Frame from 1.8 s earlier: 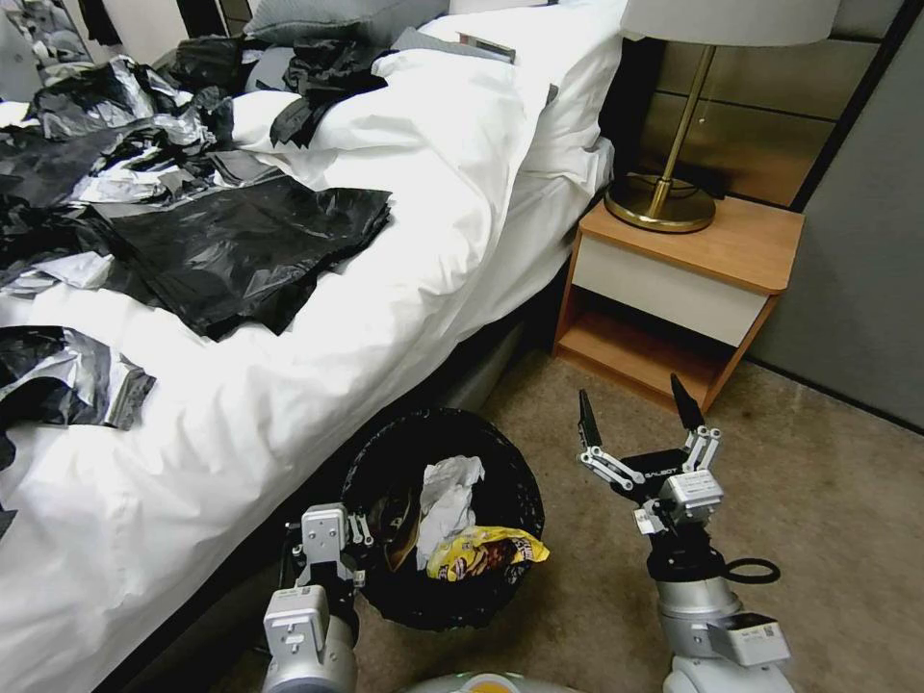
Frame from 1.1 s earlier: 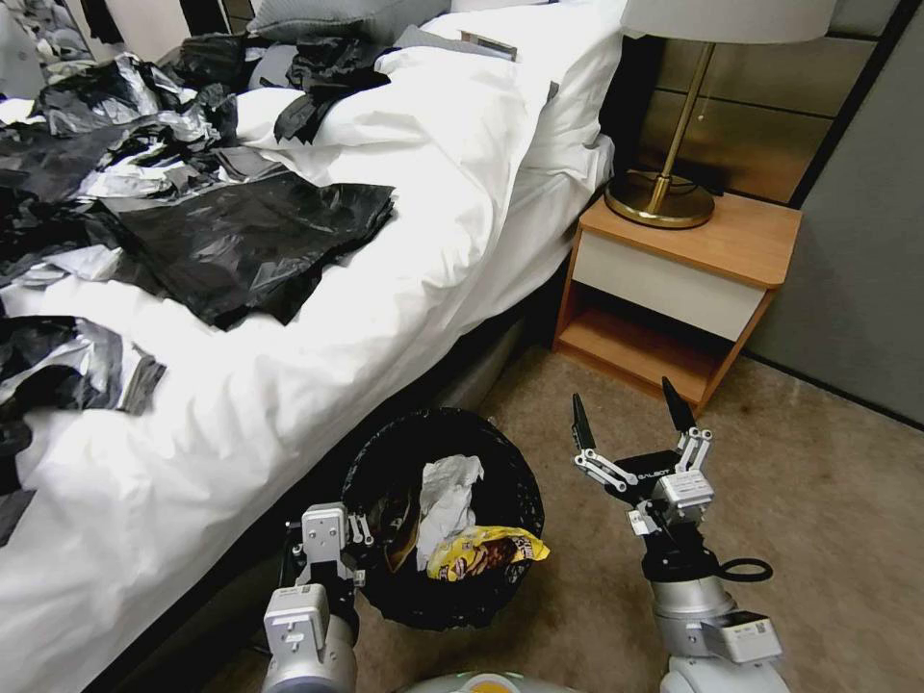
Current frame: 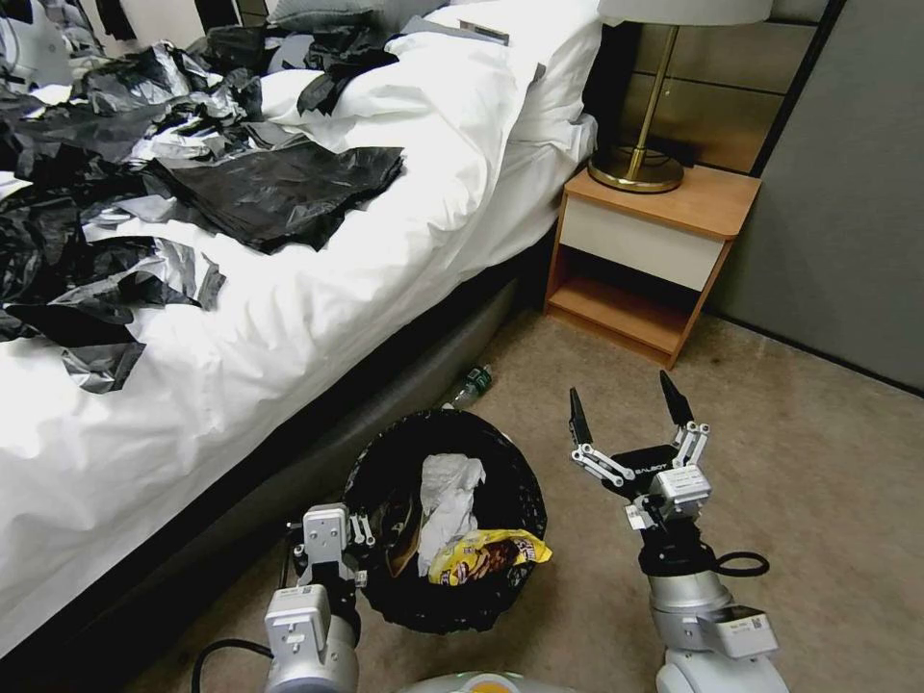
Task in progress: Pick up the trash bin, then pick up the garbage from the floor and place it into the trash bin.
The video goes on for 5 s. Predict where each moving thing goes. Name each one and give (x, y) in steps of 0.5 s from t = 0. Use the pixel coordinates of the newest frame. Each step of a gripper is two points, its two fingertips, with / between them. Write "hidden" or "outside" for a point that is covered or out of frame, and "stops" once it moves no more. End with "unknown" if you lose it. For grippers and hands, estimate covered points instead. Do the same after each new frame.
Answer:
trash bin with black liner: (446, 521) (441, 519) (430, 518) (428, 517) (430, 516) (431, 518) (431, 523) (432, 528) (435, 528) (437, 528) (442, 532)
white drink bottle with red and green label: (492, 458) (493, 458) (494, 459) (519, 463) (553, 472) (566, 475) (570, 474) (573, 474) (576, 470) (582, 468) (569, 404)
clear plastic bottle with green label: (468, 390) (468, 390) (471, 389) (500, 390) (539, 394) (553, 396) stops
robot's left gripper: (353, 487)/(353, 487) (346, 484)/(346, 484) (331, 486)/(332, 486) (337, 488)/(338, 488) (337, 485)/(337, 485) (339, 487)/(340, 487) (340, 493)/(340, 493) (340, 496)/(341, 496) (342, 495)/(343, 495) stops
robot's right gripper: (661, 376)/(574, 393) (660, 369)/(574, 387) (628, 366)/(552, 382) (632, 370)/(555, 387) (633, 373)/(556, 389) (611, 424)/(550, 426) (600, 466)/(551, 464) (599, 479)/(554, 473) (589, 478)/(559, 474) (589, 475)/(570, 473) (587, 429)/(568, 427)

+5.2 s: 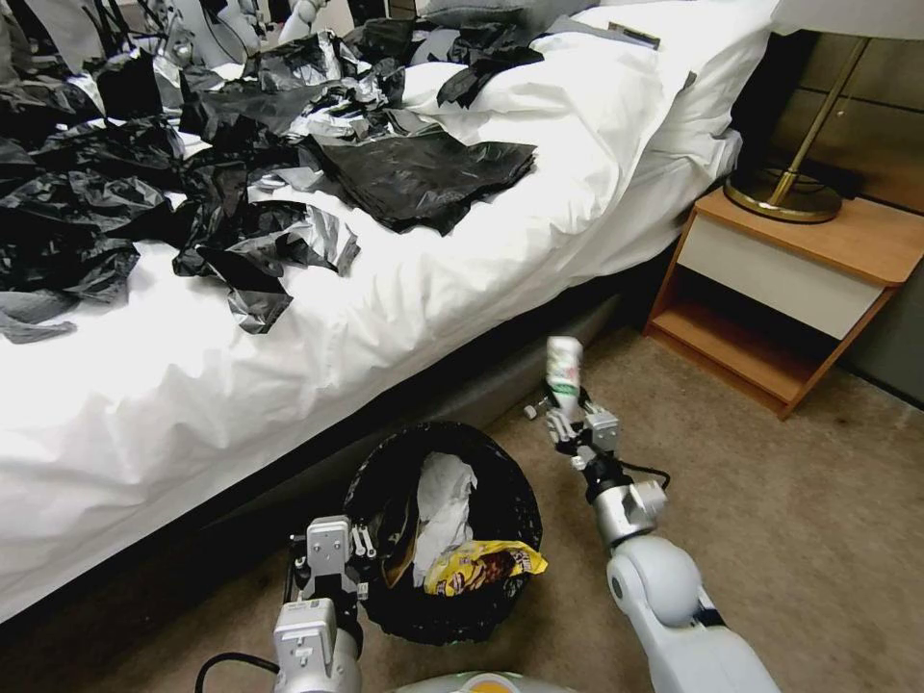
white drink bottle with red and green label: (564, 378) (459, 440) (449, 486) (455, 504) (449, 510) (449, 512) (452, 514) stops
clear plastic bottle with green label: (553, 396) (553, 396) (553, 396) (553, 396) (553, 396) (553, 396) (553, 396) (533, 394) (514, 391) (498, 390) (497, 391)
robot's left gripper: (352, 498)/(352, 498) (357, 495)/(357, 495) (358, 494)/(358, 494) (358, 494)/(358, 494) (358, 493)/(359, 493) (360, 493)/(360, 493) (364, 494)/(364, 494) stops
robot's right gripper: (561, 376)/(539, 382) (449, 453)/(428, 478) (463, 464)/(431, 501) (483, 444)/(428, 507) (540, 349)/(461, 396) (669, 388)/(583, 404) (681, 406)/(596, 417) (679, 402)/(594, 414) (681, 402)/(595, 413) (685, 400)/(599, 412) (674, 402)/(589, 417)

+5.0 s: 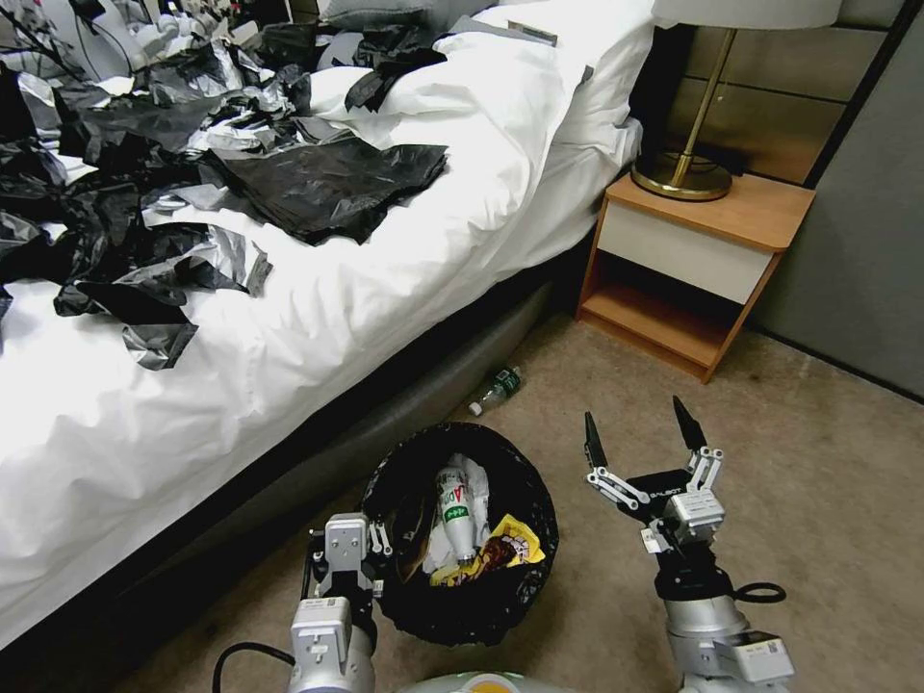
trash bin with black liner: (459, 533) (459, 530) (458, 529) (453, 528) (442, 527) (430, 526) stops
clear plastic bottle with green label: (497, 391) (498, 420) (496, 435) (495, 445) stops
robot's left gripper: (370, 493)/(370, 493) (371, 491)/(371, 491) (370, 489)/(371, 489) (360, 490)/(360, 490) (339, 492)/(339, 492) stops
robot's right gripper: (674, 402)/(589, 417) (669, 404)/(585, 419) (668, 397)/(583, 416) (657, 394)/(579, 407) (593, 421)/(539, 421) (544, 446)/(500, 438) (534, 453)/(497, 439) (535, 453)/(497, 439) (538, 448)/(500, 435) (528, 438)/(491, 428) (532, 436)/(494, 425)

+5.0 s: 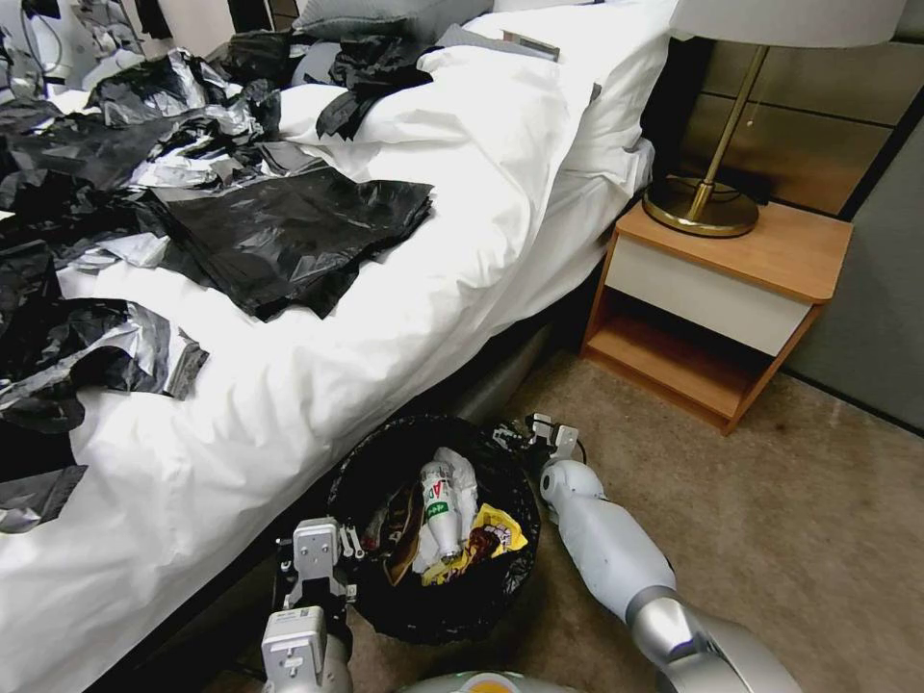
trash bin with black liner: (433, 528) (433, 530) (433, 530) (433, 530) (435, 527) (437, 528) (442, 528) (446, 527) stops
clear plastic bottle with green label: (495, 445) (495, 449) (498, 452) (511, 456) (581, 435) (637, 338) (550, 375) (468, 459) (432, 491) (423, 501) (419, 500)
robot's left gripper: (335, 495)/(336, 495) (334, 494)/(334, 494) (334, 493)/(335, 493) (333, 491)/(334, 491) (337, 486)/(338, 486) (341, 488)/(342, 488) (348, 489)/(348, 489) (354, 489)/(354, 488) (356, 490)/(357, 490) stops
robot's right gripper: (532, 436)/(494, 425) (521, 440)/(493, 433) (514, 441)/(503, 438) (531, 438)/(522, 436) (591, 419)/(581, 417) (653, 312)/(640, 314) (573, 336)/(558, 343) (471, 429)/(459, 438) (433, 458)/(422, 468) (427, 471)/(404, 491) (451, 455)/(394, 503)

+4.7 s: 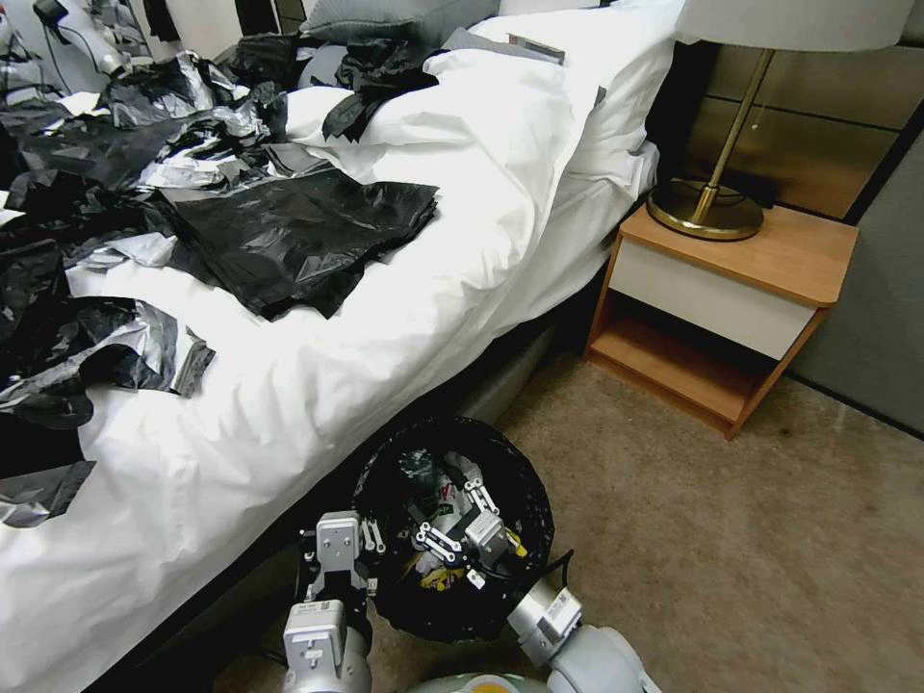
clear plastic bottle with green label: (420, 500) (418, 500) (415, 498) (413, 495) (410, 497) (407, 502) (400, 508) (396, 506) stops
robot's right gripper: (433, 467)/(399, 497) (458, 449)/(395, 499) (569, 358)/(490, 380) (624, 379)/(546, 388) (621, 384)/(545, 393) (622, 382)/(545, 392) (624, 378)/(547, 387) (625, 375)/(548, 384) (621, 378)/(545, 388) (614, 382)/(538, 395) (610, 382)/(534, 396)

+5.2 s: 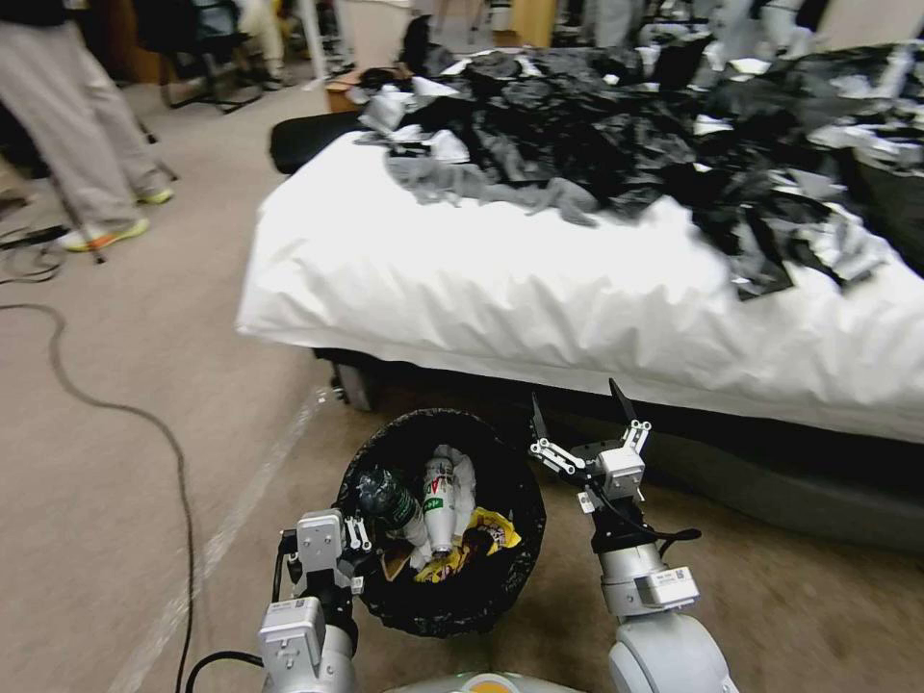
trash bin with black liner: (442, 521) (433, 516) (428, 511) (423, 505) (416, 499) (390, 493) (359, 486) (340, 492) (330, 506) (318, 516) (306, 520)
white drink bottle with red and green label: (439, 505) (433, 500) (429, 495) (425, 489) (419, 485) (396, 483) (369, 481) (355, 491) (350, 507) (343, 517) (335, 518)
clear plastic bottle with green label: (391, 504) (384, 499) (379, 495) (375, 490) (369, 487) (347, 487) (320, 487) (305, 493) (300, 504) (291, 515) (280, 524)
robot's left gripper: (347, 489)/(348, 489) (339, 485)/(339, 485) (335, 481)/(335, 481) (329, 475)/(330, 474) (322, 472)/(323, 472) (319, 471)/(319, 471) (286, 472)/(286, 472) (239, 493)/(240, 493) (252, 519)/(253, 519) (242, 527)/(278, 505) (220, 540)/(280, 501)
robot's right gripper: (609, 384)/(534, 397) (611, 388)/(536, 401) (617, 383)/(542, 396) (619, 383)/(544, 397) (620, 386)/(545, 400) (622, 390)/(547, 405) (622, 394)/(547, 409) (623, 397)/(548, 413) (617, 403)/(542, 421) (613, 407)/(539, 426) (612, 410)/(538, 429)

